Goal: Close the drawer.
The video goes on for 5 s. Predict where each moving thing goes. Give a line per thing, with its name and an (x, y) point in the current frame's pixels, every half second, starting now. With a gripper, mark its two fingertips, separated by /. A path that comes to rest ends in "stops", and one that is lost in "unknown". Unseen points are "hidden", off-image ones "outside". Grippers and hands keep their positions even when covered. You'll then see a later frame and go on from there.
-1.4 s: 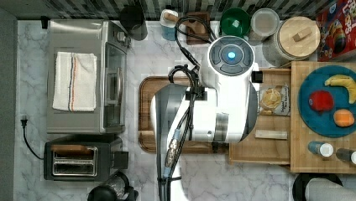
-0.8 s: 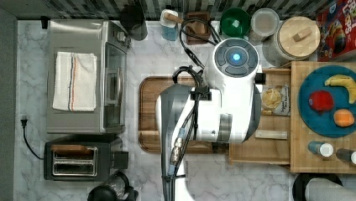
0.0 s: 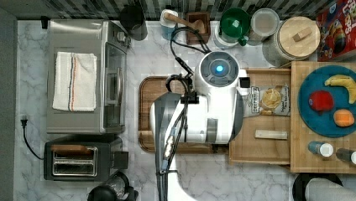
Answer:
wooden drawer with black handle: (263, 115) (263, 115) (263, 115) (263, 115) (266, 115) (273, 115) (285, 115) (298, 115) (309, 115) (313, 115) (313, 115)
gripper: (215, 103)/(196, 86) (192, 107)/(184, 103) (192, 113)/(188, 112) (200, 118)/(196, 118) (212, 115)/(208, 115) (224, 114)/(219, 114) (239, 106)/(235, 106) (255, 107)/(250, 107) (274, 107)/(269, 108) stops

